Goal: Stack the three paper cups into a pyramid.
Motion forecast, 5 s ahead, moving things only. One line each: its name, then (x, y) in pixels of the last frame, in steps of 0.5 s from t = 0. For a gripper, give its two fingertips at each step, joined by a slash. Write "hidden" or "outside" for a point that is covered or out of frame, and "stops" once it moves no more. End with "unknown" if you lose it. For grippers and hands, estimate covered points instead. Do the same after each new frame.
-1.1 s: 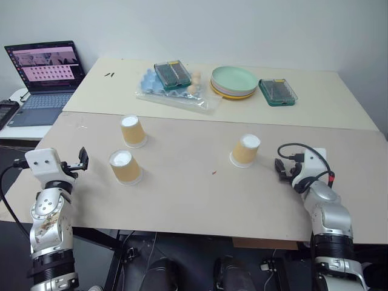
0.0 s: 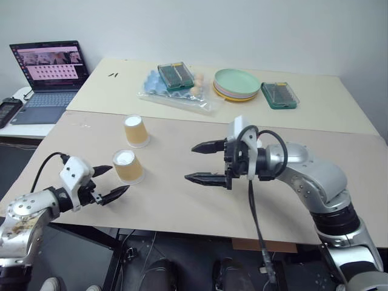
tan paper cup: (127, 167) (130, 168) (136, 169) (167, 168) (190, 170) (188, 172) (188, 172) (188, 172) (188, 172) (191, 172) (198, 174)
tan paper cup: (135, 132) (135, 132) (135, 132) (135, 132) (135, 132) (135, 132) (139, 129) (139, 129) (141, 145) (151, 168) (165, 170)
left gripper: (130, 186)/(113, 167) (145, 172)/(127, 154) (152, 166)/(140, 152) (182, 167)/(172, 148) (192, 164)/(179, 144) (130, 144)/(104, 138) (147, 135)/(123, 126) (149, 122)/(128, 117) (152, 137)/(135, 129) (164, 165)/(150, 148) (177, 170)/(167, 148)
right gripper: (184, 176)/(191, 150) (187, 172)/(196, 146) (189, 170)/(199, 144) (196, 166)/(207, 143) (203, 158)/(216, 139) (214, 132)/(230, 117) (213, 134)/(230, 119) (213, 134)/(230, 118) (212, 135)/(229, 119) (215, 136)/(232, 122) (220, 135)/(237, 121)

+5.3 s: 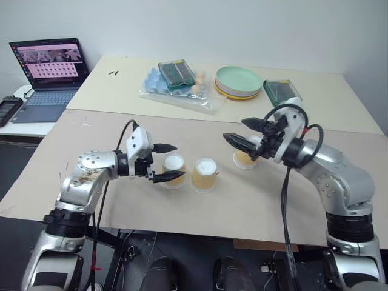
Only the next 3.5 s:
tan paper cup: (246, 152) (246, 152) (246, 152) (240, 142) (228, 114) (215, 128) (202, 143) (195, 152)
left gripper: (186, 172)/(178, 148) (177, 167)/(168, 141) (172, 163)/(161, 136) (171, 164)/(160, 137) stops
right gripper: (223, 135)/(241, 121) (239, 148)/(257, 135) (246, 156)/(263, 144) (236, 141)/(250, 130) (221, 109)/(234, 96) (205, 127)/(217, 109) (190, 146)/(201, 122) (181, 150)/(190, 127)

